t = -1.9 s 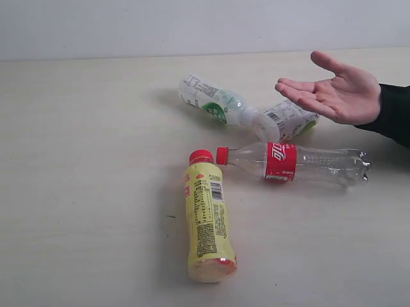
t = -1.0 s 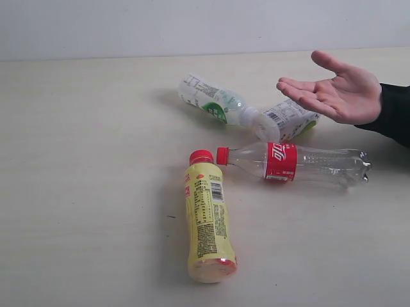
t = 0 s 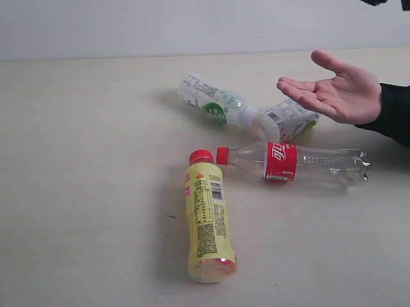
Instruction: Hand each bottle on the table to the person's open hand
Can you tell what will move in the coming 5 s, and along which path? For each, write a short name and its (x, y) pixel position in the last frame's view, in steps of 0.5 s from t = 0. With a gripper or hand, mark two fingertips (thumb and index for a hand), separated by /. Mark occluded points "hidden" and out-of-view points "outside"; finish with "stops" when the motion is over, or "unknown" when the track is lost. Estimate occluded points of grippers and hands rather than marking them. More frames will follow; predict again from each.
clear cola bottle with red label: (295, 162) (295, 162) (295, 162) (295, 162) (295, 162) (295, 162) (293, 164) (291, 168) (297, 169) (303, 171) (327, 128)
person's hand: (313, 54)/(280, 79) (313, 55)/(280, 79) (311, 61)/(280, 79) (312, 63)/(280, 78) (311, 62)/(280, 77) (309, 58)/(278, 75) (308, 58)/(277, 72) (304, 63)/(273, 78) (303, 64)/(272, 81) stops
robot's right gripper: outside outside (400, 7)/(405, 3) (328, 139)/(341, 112) (316, 163)/(324, 130) (311, 178)/(312, 146) (306, 186)/(305, 150) (299, 192)/(301, 157) (298, 195)/(304, 173) (311, 207)/(317, 185) (304, 128)/(324, 109)

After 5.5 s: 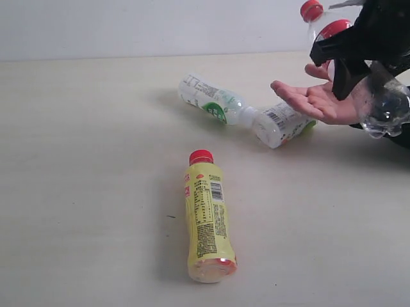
clear cola bottle with red label: (356, 74) (341, 98) (335, 87) (335, 93) (331, 97) (330, 96) (332, 92) (332, 91) hidden hidden hidden
person's hand: (307, 68)/(274, 82) (309, 65)/(279, 77) (314, 62)/(285, 75) (315, 63)/(283, 78) (316, 63)/(283, 79) (319, 56)/(283, 74) (322, 45)/(285, 65) (325, 38)/(286, 62) outside outside outside
robot's right gripper: (334, 98)/(365, 92) (319, 122)/(348, 118) (314, 110)/(342, 106) (313, 117)/(341, 113) (302, 118)/(353, 110) (304, 113)/(356, 103) (314, 59)/(371, 48) outside outside outside outside

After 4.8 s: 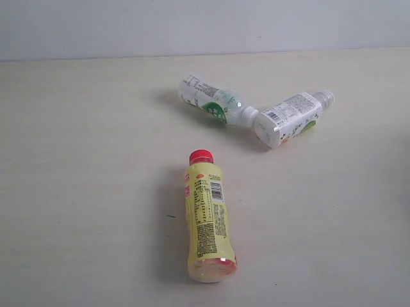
person's hand: outside outside outside outside (337, 17)/(311, 19) (323, 43)/(290, 58) (309, 69)/(269, 97) (304, 79)/(262, 112) (306, 78)/(265, 109) stops
robot's right gripper: outside outside outside outside outside outside outside outside (249, 114)/(287, 108) (196, 139)/(229, 145) (191, 175)/(244, 155)

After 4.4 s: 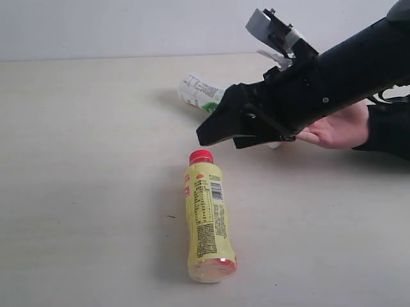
yellow bottle with red cap: (208, 217) (209, 217) (211, 217) (221, 211) (262, 170) (341, 107) (364, 95) (340, 104) (331, 104) stops
person's hand: (307, 77)/(266, 108) (308, 77)/(266, 108) (309, 76)/(267, 107) (309, 76)/(267, 107) (310, 75)/(268, 106) (311, 74)/(268, 105) (312, 73)/(270, 102) (315, 72)/(273, 98) (318, 71)/(277, 93) (319, 70)/(279, 91) (319, 68)/(281, 87)
robot's right gripper: (201, 143)/(235, 146) (195, 162)/(244, 145) (183, 200)/(233, 178) (194, 205)/(226, 190) (197, 164)/(231, 146) (316, 97)/(357, 83) (327, 72)/(369, 66) (303, 90)/(341, 85) (301, 90)/(337, 84) (298, 97)/(333, 92) (299, 96)/(334, 90)

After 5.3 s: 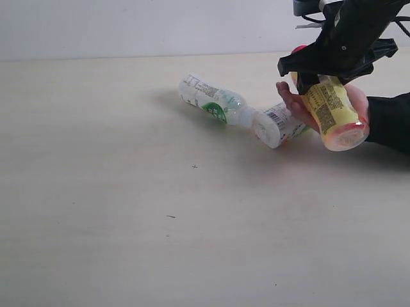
person's hand: (320, 66)/(282, 84) (320, 67)/(281, 84) (320, 68)/(280, 85) outside outside outside outside outside outside (383, 0)/(345, 0) (353, 19)/(314, 26)
robot's right gripper: (299, 93)/(334, 86) (293, 94)/(336, 85) (291, 92)/(336, 83) (332, 27)/(356, 20) (381, 18)/(382, 17) outside outside outside outside stops

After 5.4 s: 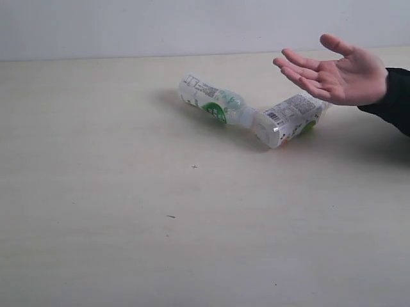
robot's left gripper: outside outside outside outside outside outside (86, 74)/(86, 75) (183, 73)/(182, 73) (211, 71)/(200, 102) (216, 72)/(200, 103) (225, 81)/(208, 112)

